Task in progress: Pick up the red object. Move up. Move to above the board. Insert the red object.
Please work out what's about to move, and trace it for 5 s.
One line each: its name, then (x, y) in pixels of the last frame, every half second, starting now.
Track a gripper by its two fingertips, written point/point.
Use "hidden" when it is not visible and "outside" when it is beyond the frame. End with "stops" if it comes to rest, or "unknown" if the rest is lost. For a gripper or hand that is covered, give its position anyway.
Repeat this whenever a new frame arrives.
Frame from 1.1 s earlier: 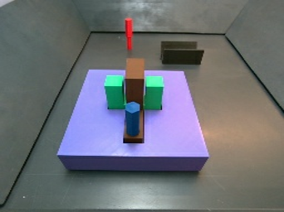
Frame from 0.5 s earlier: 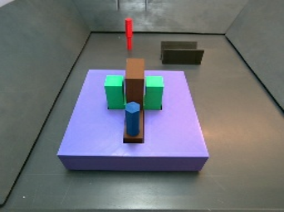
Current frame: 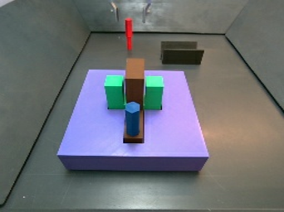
red peg: (129, 34) (130, 34) (129, 34) (128, 33) (129, 26) (130, 19) hidden hidden hidden hidden (134, 3)
gripper: (143, 21)/(118, 21) (138, 27)/(122, 27) (134, 28)/(123, 27) (134, 27)/(123, 26) (135, 26)/(124, 26) (136, 10)/(124, 10) outside outside outside outside outside

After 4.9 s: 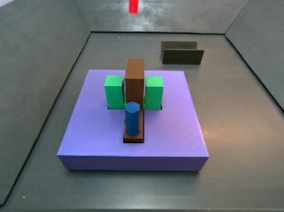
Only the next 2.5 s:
red peg: (134, 1) (134, 14) (135, 26) (135, 39) (134, 59) (134, 69)
gripper: outside (144, 5)/(122, 3) (146, 19)/(125, 17) (145, 31)/(125, 30) (143, 51)/(125, 50) (142, 64)/(125, 63)

